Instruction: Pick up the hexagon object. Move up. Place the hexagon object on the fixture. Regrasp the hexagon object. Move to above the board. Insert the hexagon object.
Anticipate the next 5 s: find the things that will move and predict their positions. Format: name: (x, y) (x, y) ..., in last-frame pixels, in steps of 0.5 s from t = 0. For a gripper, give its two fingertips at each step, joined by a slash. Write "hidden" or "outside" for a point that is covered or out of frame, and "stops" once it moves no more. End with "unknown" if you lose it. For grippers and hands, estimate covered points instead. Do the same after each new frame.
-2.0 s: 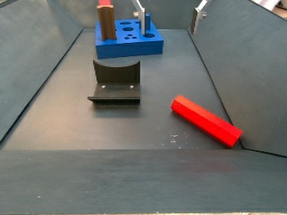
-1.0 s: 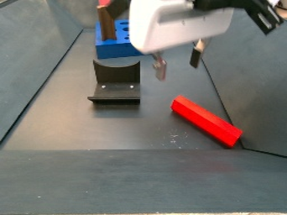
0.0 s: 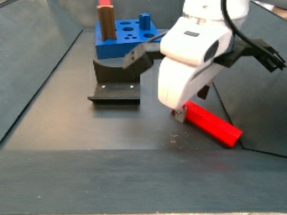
red hexagonal bar: (206, 121) (206, 121) (207, 119) (208, 117) (205, 113) (213, 103) (217, 92) (223, 80) (230, 62) (225, 41) (197, 24)
gripper: (181, 117)/(200, 98) (187, 128)/(205, 107) (194, 124)/(202, 115) (195, 123)/(203, 113) (193, 119)/(202, 111) (198, 109)/(206, 100) (201, 98)/(209, 89) (204, 85)/(214, 76) (211, 67)/(220, 59) (208, 47)/(220, 40) (179, 29)/(196, 27)

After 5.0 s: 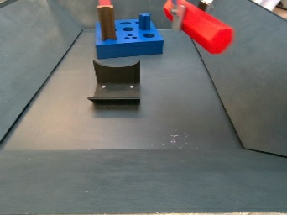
red hexagonal bar: (197, 24) (174, 17) (155, 16) (140, 22) (129, 26) (119, 30) (117, 48) (116, 68) stops
gripper: (179, 29)/(196, 27) (159, 19)/(177, 20) (143, 17)/(161, 19) (130, 21)/(147, 22) (119, 19)/(137, 21) (109, 18)/(126, 19) (109, 38)/(125, 38) (108, 61)/(123, 61) (108, 64)/(122, 64) (97, 55)/(130, 55) (92, 34)/(129, 34)

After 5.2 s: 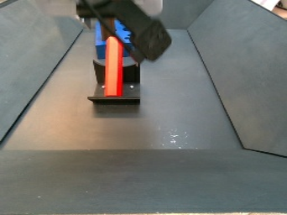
gripper: (91, 25)/(129, 25) outside outside outside outside outside outside outside (97, 23)/(133, 20) (99, 42)/(132, 40) (107, 55)/(127, 54)

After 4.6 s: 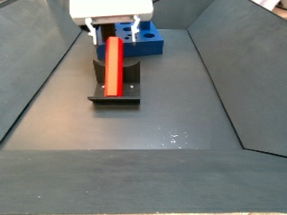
red hexagonal bar: (114, 67) (117, 66) (116, 48) (116, 31) (115, 13) hidden hidden hidden hidden hidden (157, 0)
gripper: (100, 46)/(132, 43) (110, 55)/(124, 54) (109, 37)/(124, 35) (108, 16)/(124, 13) outside outside outside outside outside outside outside

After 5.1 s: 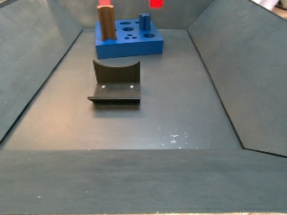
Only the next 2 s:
red hexagonal bar: (157, 0) (154, 1) (149, 11) (151, 16) (152, 21)
gripper: outside outside outside outside (146, 8)/(157, 9)

